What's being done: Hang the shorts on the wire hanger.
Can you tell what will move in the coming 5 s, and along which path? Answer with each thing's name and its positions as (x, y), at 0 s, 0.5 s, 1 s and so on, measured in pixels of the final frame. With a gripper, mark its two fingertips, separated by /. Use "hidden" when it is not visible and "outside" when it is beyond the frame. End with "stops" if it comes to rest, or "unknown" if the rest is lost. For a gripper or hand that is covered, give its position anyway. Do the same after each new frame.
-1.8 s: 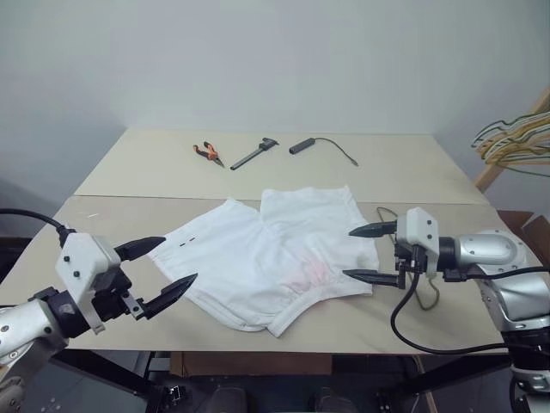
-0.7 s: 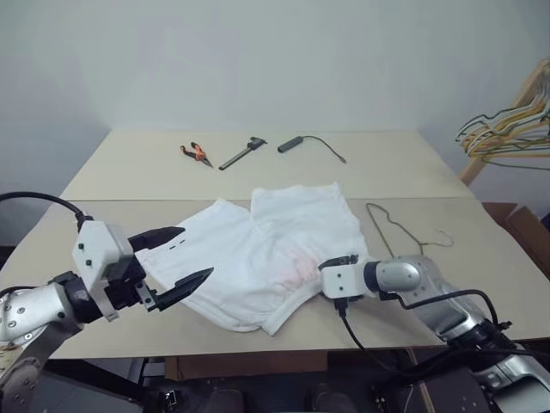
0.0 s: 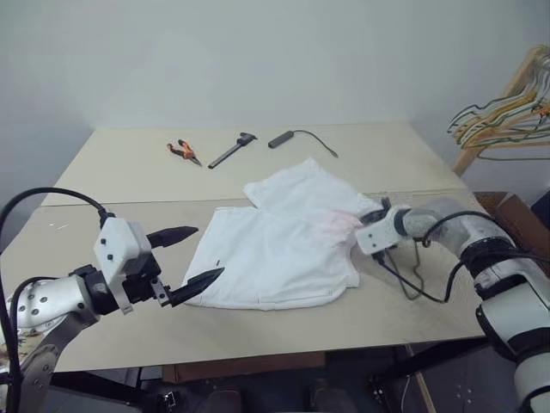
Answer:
white shorts: (283, 240) (284, 237) (286, 235) (287, 233) (288, 226) (252, 120) (251, 136) (251, 119) (248, 82) (253, 60) (255, 139)
green wire hanger: (398, 245) (397, 245) (397, 245) (396, 245) (391, 243) (383, 237) (387, 236) (389, 237) stops
left gripper: (198, 229)/(225, 268) (204, 246)/(221, 286) (210, 263)/(217, 304) (217, 274)/(215, 305) (211, 264)/(211, 276) (167, 70)/(170, 74) (180, 124)/(183, 128) outside outside outside outside
right gripper: (358, 219)/(359, 224) (352, 234)/(353, 239) (346, 250)/(346, 255) (341, 262)/(341, 268) (344, 256)/(344, 262) (325, 94)/(324, 100) (332, 118)/(331, 122) (346, 95)/(345, 99) (360, 42)/(357, 46) (368, 17)/(364, 22) (362, 115)/(359, 121)

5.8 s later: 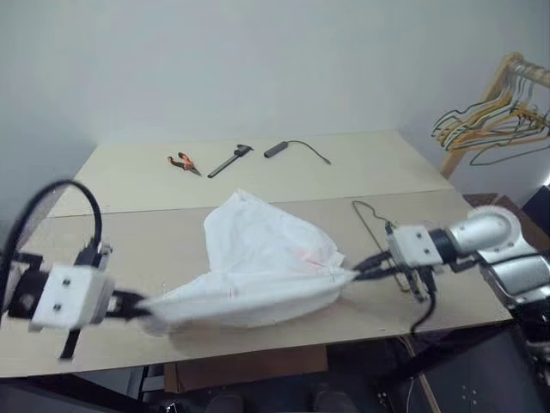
white shorts: (258, 265) (241, 110) (258, 77) (253, 177) (236, 241) (240, 266) (245, 288) (246, 293) (241, 295) (228, 303) (222, 305)
green wire hanger: (388, 242) (391, 240) (392, 239) (385, 237) (381, 236) (384, 239) (388, 243) (392, 240) (384, 223) (316, 189) (309, 184)
left gripper: (155, 307)/(155, 312) (153, 15)/(155, 21) (165, 15)/(168, 21) (177, 185)/(178, 192) (175, 313)/(175, 323) (170, 323)/(168, 341) (161, 318)/(155, 347) (219, 230)/(225, 256) (232, 212)/(241, 237) (230, 159)/(243, 178) (245, 192)/(254, 206)
right gripper: (352, 271)/(352, 278) (331, 64)/(329, 69) (359, 57)/(357, 62) (335, 168)/(335, 173) (316, 251)/(319, 257) (344, 259)/(343, 273) (376, 260)/(370, 284) (405, 258)/(401, 271) (403, 248)/(402, 258) (370, 181)/(370, 185) (362, 172)/(362, 176)

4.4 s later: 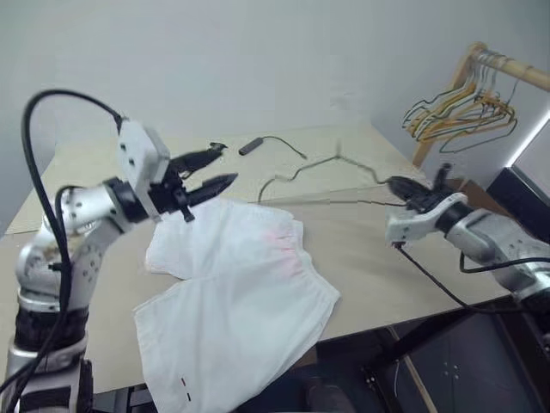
white shorts: (230, 301) (223, 304) (218, 306) (219, 306) (223, 306) (231, 300) (231, 301) (231, 300) (232, 300) (235, 298) (239, 296)
green wire hanger: (333, 179) (310, 185) (302, 180) (302, 189) (304, 204) (301, 213) (307, 215) (313, 214) (346, 224) (365, 250) (371, 249)
left gripper: (223, 151)/(238, 174) (242, 185)/(251, 201) (257, 218)/(262, 229) (255, 228)/(256, 232) (247, 229)/(248, 234) (248, 231)/(249, 234) (251, 231)/(252, 235) (244, 225)/(246, 233) (207, 207)/(219, 238) (211, 213)/(223, 255) (215, 221)/(226, 265)
right gripper: (387, 179)/(388, 183) (363, 174)/(363, 178) (356, 165)/(356, 169) (351, 173)/(351, 185) (349, 189)/(347, 214) (343, 218)/(343, 227) (343, 216)/(345, 235) (351, 233)/(350, 238) (376, 269)/(376, 273) (387, 313)/(387, 318) (390, 314)/(390, 318)

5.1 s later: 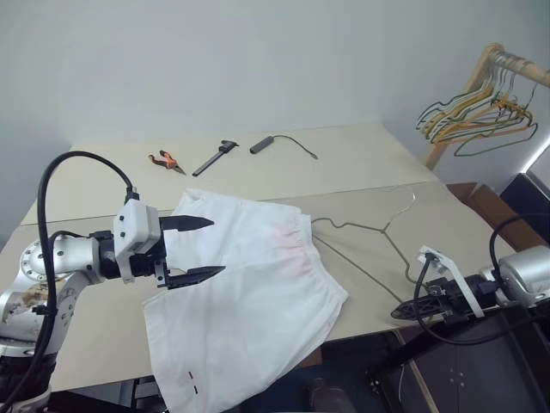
white shorts: (240, 295) (238, 295) (245, 294) (246, 288) (240, 282) (239, 285) (238, 288) (236, 290) (231, 289) (236, 286) (253, 280)
green wire hanger: (372, 247) (351, 244) (336, 242) (322, 217) (275, 180) (268, 184) (261, 188) (256, 187) (253, 176) (247, 176) (241, 189)
left gripper: (215, 223)/(226, 267) (216, 227)/(227, 272) (210, 228)/(222, 272) (202, 211)/(216, 256) (173, 116)/(189, 170) (189, 156)/(199, 189) (206, 196)/(210, 208) (213, 217)/(215, 220) (209, 213)/(211, 217) (205, 216)/(206, 219) (200, 225)/(200, 229)
right gripper: (391, 312)/(391, 316) (374, 303)/(374, 306) (359, 298)/(359, 302) (344, 268)/(345, 272) (321, 224)/(321, 227) (318, 224)/(317, 228) (315, 224)/(314, 228) (311, 227)/(309, 238) (297, 251)/(298, 257) (301, 247)/(302, 250) (328, 221)/(329, 225)

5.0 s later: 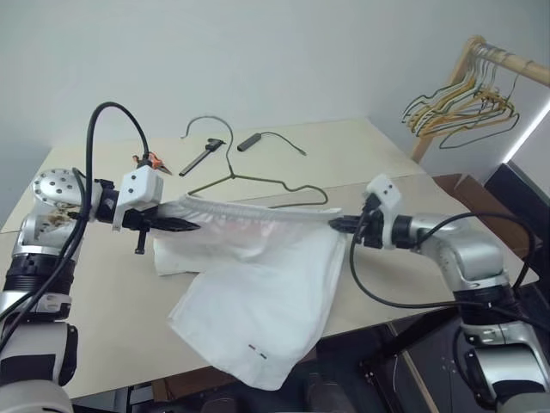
white shorts: (253, 280) (266, 272) (269, 263) (267, 257) (267, 255) (269, 253) (271, 251) (271, 252) (277, 258) (305, 273) (368, 264)
green wire hanger: (241, 189) (237, 195) (243, 196) (244, 190) (246, 189) (249, 186) (252, 184) (255, 186) (265, 193) (316, 204) (422, 197)
left gripper: (200, 225)/(200, 229) (198, 228)/(198, 231) (204, 226)/(204, 229) (207, 223)/(207, 226) (207, 222)/(208, 225) (209, 219)/(210, 222) (211, 216)/(212, 219) (215, 217)/(216, 220) (216, 210)/(217, 221) (213, 154)/(221, 195) (234, 89)/(256, 131)
right gripper: (328, 221)/(329, 225) (341, 203)/(342, 206) (342, 195)/(341, 200) (336, 190)/(330, 203) (328, 185)/(324, 206) (321, 181)/(323, 207) (315, 176)/(323, 209) (312, 189)/(308, 212) (318, 212)/(318, 220) (360, 247)/(359, 252) (431, 254)/(431, 259)

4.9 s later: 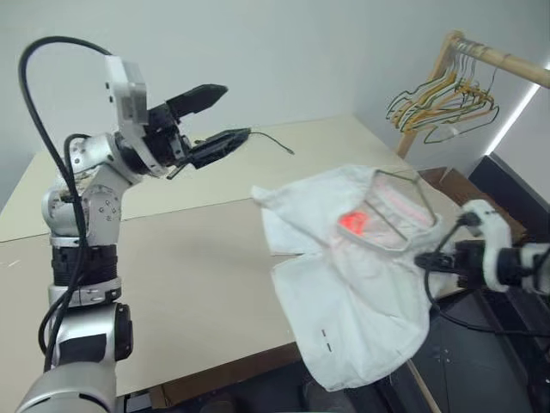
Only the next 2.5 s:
white shorts: (351, 271) (438, 237) (480, 248) (488, 271) (476, 275) (480, 288)
green wire hanger: (399, 200) (514, 188) (547, 183) hidden hidden hidden
left gripper: (229, 88)/(252, 130) (255, 96)/(275, 133) (255, 103)/(274, 143) (255, 107)/(274, 150) (253, 105)/(273, 150) (222, 172)/(242, 214)
right gripper: (414, 258)/(414, 262) (497, 239)/(497, 244) (534, 226)/(534, 231) (527, 220)/(527, 226) outside (350, 145)/(327, 177)

